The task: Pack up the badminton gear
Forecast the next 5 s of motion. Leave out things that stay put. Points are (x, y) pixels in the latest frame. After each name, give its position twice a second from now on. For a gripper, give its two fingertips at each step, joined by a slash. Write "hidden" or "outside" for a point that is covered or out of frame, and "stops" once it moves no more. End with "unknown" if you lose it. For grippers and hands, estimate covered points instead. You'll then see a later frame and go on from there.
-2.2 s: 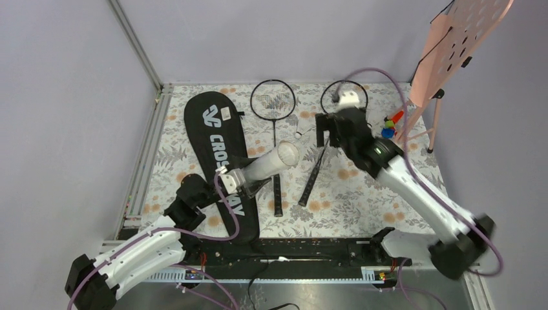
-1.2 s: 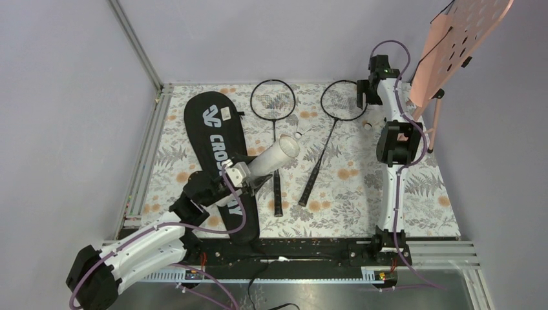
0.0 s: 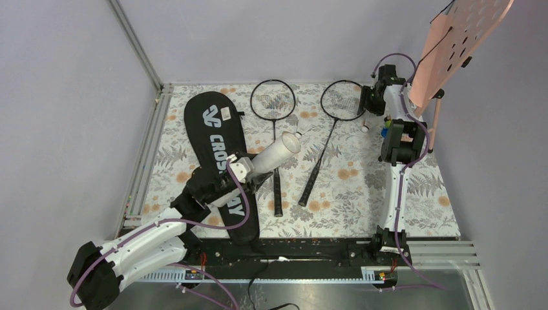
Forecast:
white shuttlecock: (367, 122) (366, 125) (365, 129) (358, 130) (337, 125) (313, 128) (295, 138) hidden hidden hidden hidden
robot's left gripper: (262, 156)/(272, 171) (263, 156)/(272, 171) (262, 156)/(272, 171) (263, 156)/(273, 172) (266, 158)/(275, 173) (269, 157)/(278, 172) (271, 154)/(280, 170) (274, 160)/(281, 176) (270, 158)/(277, 175) (252, 150)/(264, 163) (248, 149)/(261, 161)
robot's right gripper: (358, 114)/(369, 116) (360, 112)/(367, 114) (362, 121)/(362, 121) (359, 119)/(359, 119) (331, 111)/(331, 111) (313, 115)/(313, 115) (298, 135)/(298, 135) (290, 148)/(290, 148) (305, 142)/(319, 130) (296, 112)/(319, 106) (294, 110)/(312, 110)

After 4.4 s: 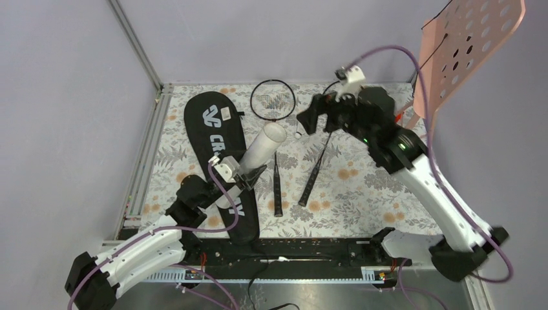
white shuttlecock tube: (253, 165) (250, 165) (247, 165) (246, 165) (248, 166) (255, 171) (261, 176) stops
white shuttlecock: (302, 128) (302, 128) (302, 128) (304, 130) (311, 130) (312, 139) (304, 152) (300, 156) hidden hidden (288, 160)
robot's left gripper: (254, 150)/(266, 164) (248, 149)/(261, 161) (249, 150)/(262, 162) (246, 149)/(259, 159) (247, 150)/(261, 161) (263, 160)/(272, 176) (271, 164)/(278, 181) (273, 167)/(279, 184) (272, 169)/(278, 186) (269, 168)/(276, 186) (267, 166)/(274, 184)
robot's right gripper: (298, 115)/(322, 107) (294, 110)/(312, 109) (294, 113)/(308, 115) (297, 126)/(303, 127) (305, 120)/(305, 120) (315, 129)/(315, 129) (304, 147)/(304, 147) (293, 156)/(293, 156) (284, 163)/(287, 161) (296, 164)/(308, 154) (314, 167)/(330, 151)

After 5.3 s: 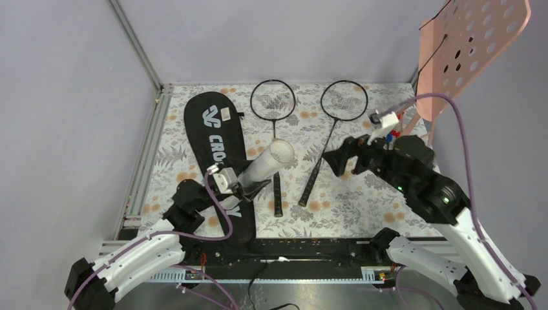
white shuttlecock tube: (256, 175) (243, 170) (243, 170) (244, 170) (247, 171) (246, 172) (242, 170) (241, 170) (240, 170) (237, 170) (241, 177)
white shuttlecock: (281, 153) (249, 144) (248, 144) (250, 146) (254, 146) (256, 145) (251, 144) (250, 144) (249, 144) (244, 147) (250, 158)
robot's left gripper: (261, 161)/(270, 178) (247, 157)/(258, 173) (248, 157)/(258, 173) (248, 157)/(259, 173) (248, 158)/(259, 174) (247, 157)/(259, 172) (243, 156)/(256, 171) (242, 157)/(255, 172) (242, 157)/(255, 172) (238, 157)/(251, 172) (244, 162)/(256, 179)
robot's right gripper: (322, 152)/(345, 143) (334, 142)/(357, 142) (340, 147)/(356, 149) (335, 144)/(353, 148) (333, 143)/(353, 149) (332, 146)/(350, 147) (330, 150)/(349, 155) (324, 150)/(341, 159) (340, 140)/(359, 133) (353, 143)/(364, 128) (355, 150)/(360, 135)

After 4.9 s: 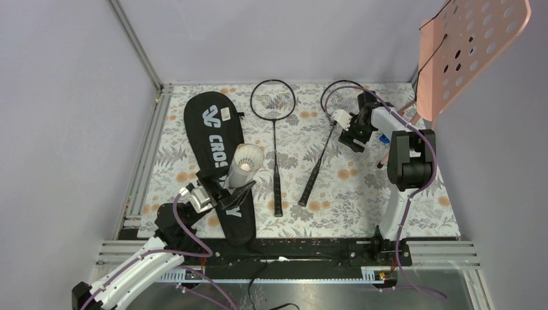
white shuttlecock tube: (240, 176) (249, 177) (250, 176) (250, 176) (250, 174) stops
white shuttlecock: (248, 158) (265, 155) (266, 154) (267, 153) (269, 151) (271, 145) (271, 137) (271, 134) (271, 136) (271, 137) (273, 141)
robot's left gripper: (243, 162)/(255, 179) (252, 163)/(262, 180) (252, 163)/(263, 179) (253, 162)/(264, 179) (252, 160)/(264, 176) (258, 155)/(269, 171) (250, 153)/(262, 167) (251, 151)/(264, 165) (251, 154)/(263, 168) stops
robot's right gripper: (355, 151)/(360, 135) (356, 151)/(359, 139) (355, 147)/(356, 145) (349, 153)/(349, 153) (350, 163)/(354, 142) (343, 184)/(341, 164) (325, 123)/(339, 104) (326, 177)/(349, 179) (324, 185)/(341, 188) (329, 192)/(339, 193) (331, 194)/(331, 194)

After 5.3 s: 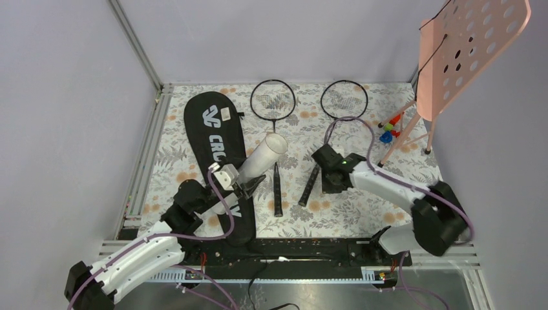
white shuttlecock tube: (250, 172) (261, 184) (264, 180) stops
white shuttlecock: (275, 145) (293, 176) (295, 173) (295, 172) (296, 172) (296, 171) hidden hidden hidden hidden hidden
robot's left gripper: (254, 159)/(265, 174) (267, 177)/(271, 197) (271, 171)/(275, 191) (273, 172)/(277, 191) (274, 172)/(278, 191) (274, 172)/(278, 191) (273, 172)/(278, 191) (274, 170)/(279, 190) (274, 166)/(279, 186) (276, 165)/(282, 185) (277, 167)/(283, 184)
robot's right gripper: (329, 192)/(329, 192) (325, 179)/(325, 179) (314, 176)/(314, 176) (305, 172)/(305, 172) (303, 174)/(303, 174) (297, 175)/(297, 175) (293, 174)/(293, 174) (286, 171)/(289, 168) (283, 168)/(294, 153) (282, 173)/(294, 156) (274, 171)/(286, 154)

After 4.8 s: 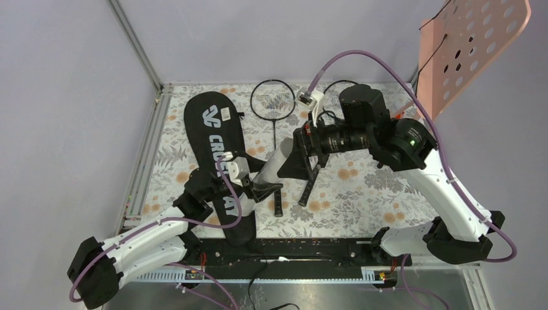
white shuttlecock tube: (265, 176) (264, 182) (267, 174) (245, 129) (200, 155) (187, 169) (190, 170) (192, 169) stops
robot's left gripper: (277, 165)/(283, 183) (275, 172)/(280, 191) (276, 165)/(281, 183) (247, 112)/(263, 120) (184, 129)/(200, 127) (174, 159)/(192, 155) (175, 157)/(198, 151) (215, 152)/(238, 147) (232, 172)/(252, 171) (244, 170)/(252, 170) (248, 171)/(248, 171)
robot's right gripper: (277, 174)/(289, 157) (277, 169)/(291, 152) (283, 170)/(295, 150) (320, 154)/(340, 138) (303, 165)/(327, 157) (303, 167)/(328, 159) (307, 168)/(331, 162) (313, 179)/(336, 176) stops

